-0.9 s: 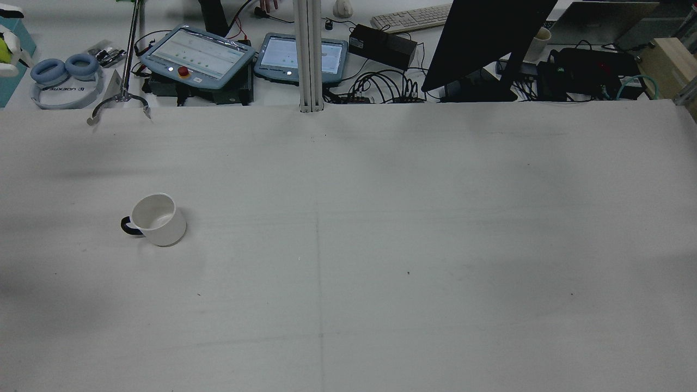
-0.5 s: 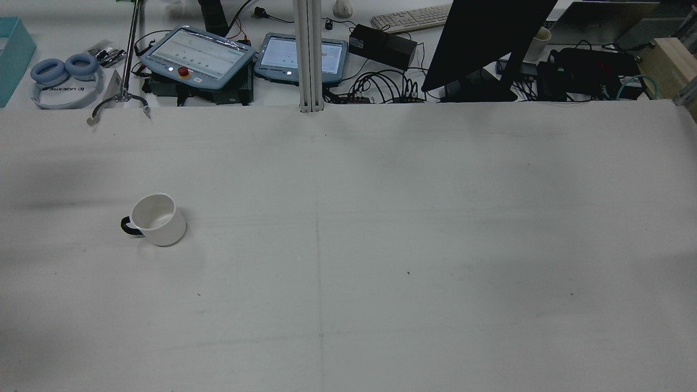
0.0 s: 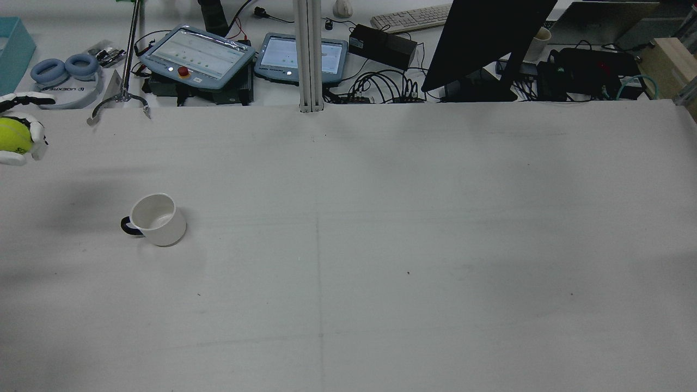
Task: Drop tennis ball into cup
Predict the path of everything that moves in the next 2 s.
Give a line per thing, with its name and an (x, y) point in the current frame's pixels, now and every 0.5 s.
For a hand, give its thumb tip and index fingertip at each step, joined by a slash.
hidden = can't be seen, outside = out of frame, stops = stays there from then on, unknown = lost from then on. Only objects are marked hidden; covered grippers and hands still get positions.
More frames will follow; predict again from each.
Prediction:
yellow tennis ball: (11, 136) (110, 157) (139, 174) (147, 184) (155, 206)
robot hand: (25, 161)/(36, 157) (126, 182)/(132, 177) (158, 194)/(161, 185) (168, 201)/(170, 193) (161, 197)/(178, 179)

